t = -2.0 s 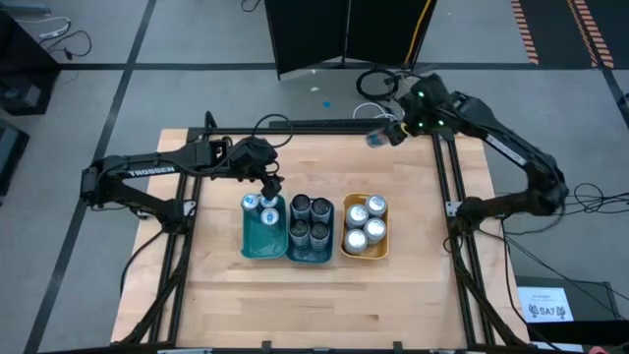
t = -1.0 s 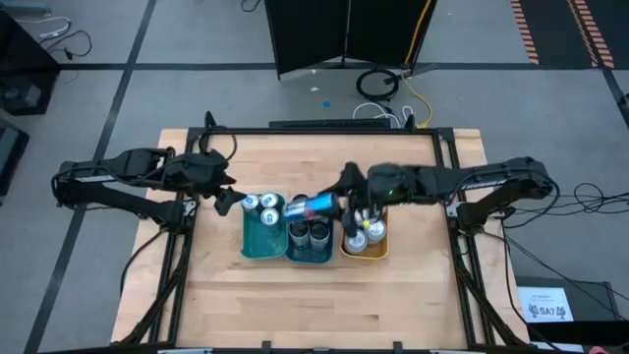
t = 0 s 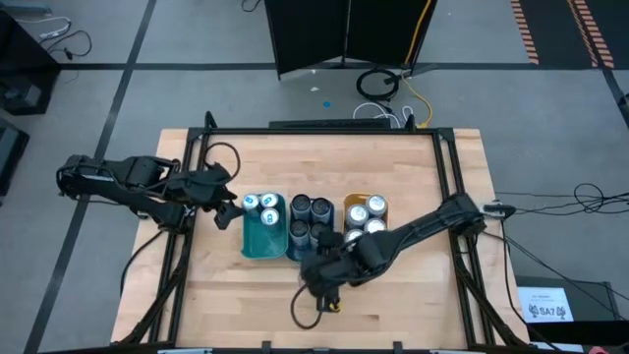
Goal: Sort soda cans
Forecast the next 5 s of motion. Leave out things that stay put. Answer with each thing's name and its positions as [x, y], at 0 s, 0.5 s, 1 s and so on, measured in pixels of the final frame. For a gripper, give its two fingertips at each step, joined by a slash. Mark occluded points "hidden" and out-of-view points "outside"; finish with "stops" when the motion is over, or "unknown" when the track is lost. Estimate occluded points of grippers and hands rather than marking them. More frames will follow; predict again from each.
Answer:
robot's left gripper: [238, 198]/[247, 211] [243, 211]/[253, 227] [246, 217]/[255, 234] [247, 222]/[256, 239] [248, 217]/[257, 234] [252, 215]/[261, 231] [254, 207]/[262, 227] [268, 205]/[277, 225] [309, 232]/[311, 257] [328, 263]/[327, 288] [326, 265]/[326, 289]
robot's right gripper: [313, 282]/[314, 264] [320, 280]/[324, 264] [318, 286]/[322, 267] [316, 285]/[320, 266] [322, 277]/[324, 255] [365, 263]/[366, 240] [379, 274]/[376, 252] [386, 261]/[385, 242] stops

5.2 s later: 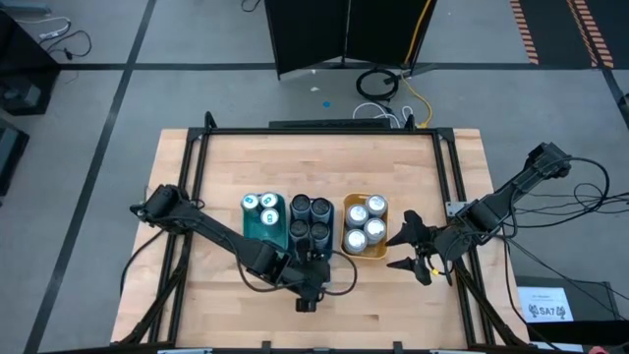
blue and silver soda can: hidden hidden hidden hidden hidden [275, 233] [247, 231] [250, 225] stops
robot's left gripper: [325, 265]/[325, 288] [325, 263]/[325, 286] [324, 266]/[325, 285] [328, 259]/[329, 278] [322, 238]/[325, 258] [272, 219]/[278, 238] [248, 219]/[257, 234] [247, 211]/[257, 224] [251, 210]/[261, 224] stops

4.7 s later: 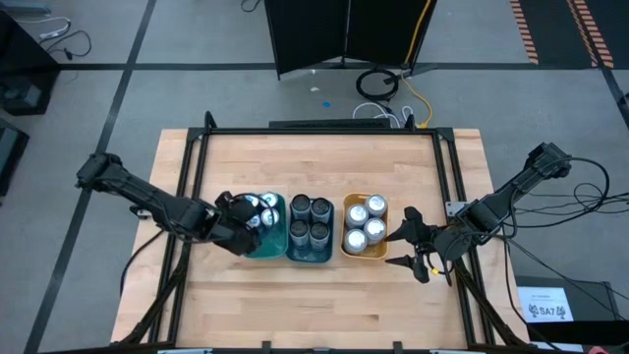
robot's left gripper: [253, 211]/[263, 226] [250, 202]/[257, 220] [254, 195]/[258, 216] [243, 188]/[245, 207] [239, 198]/[237, 216] [249, 207]/[245, 224] [250, 205]/[248, 224] [248, 192]/[250, 209] stops
robot's right gripper: [385, 261]/[384, 241] [385, 261]/[384, 241] [385, 260]/[384, 241] [382, 255]/[382, 236] [379, 250]/[380, 232] [379, 251]/[380, 233] [379, 251]/[380, 233] [379, 250]/[380, 232] [379, 247]/[380, 228] [390, 232]/[388, 214] [401, 219]/[398, 201]

